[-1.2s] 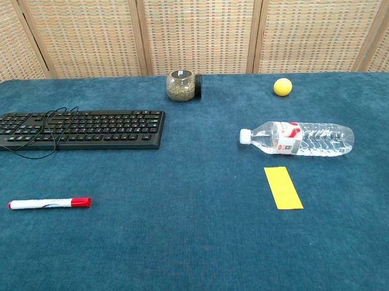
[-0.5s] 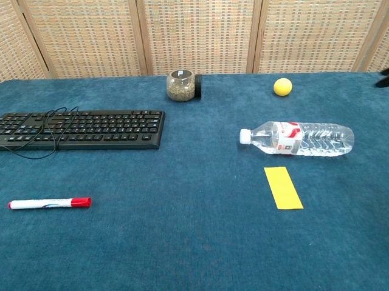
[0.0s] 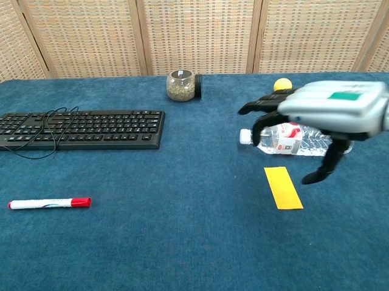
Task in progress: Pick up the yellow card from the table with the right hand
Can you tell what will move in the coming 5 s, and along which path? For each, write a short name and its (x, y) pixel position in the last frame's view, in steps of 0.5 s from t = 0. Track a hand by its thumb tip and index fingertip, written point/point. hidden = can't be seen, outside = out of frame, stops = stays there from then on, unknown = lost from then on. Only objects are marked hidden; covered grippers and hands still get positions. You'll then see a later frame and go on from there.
right robot hand: (303, 181)/(255, 144) (272, 198)/(230, 166) (291, 210)/(248, 179) (299, 211)/(256, 182) (292, 205)/(252, 174) (284, 186)/(248, 154) (297, 203)/(262, 175) (303, 211)/(269, 186) (298, 207)/(268, 184) (291, 197)/(281, 191) (291, 195)/(289, 192)

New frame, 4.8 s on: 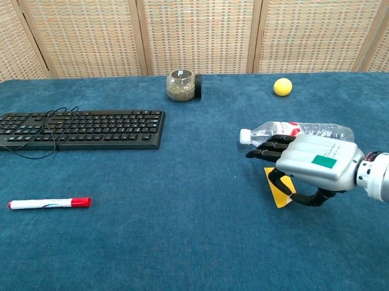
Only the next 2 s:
yellow card: (282, 187) (281, 186) (269, 152) (229, 135) (160, 152)
right robot hand: (292, 196)/(290, 194) (289, 193)/(287, 190) (271, 135)/(269, 131) (241, 117)/(240, 112) (182, 127)/(182, 121)

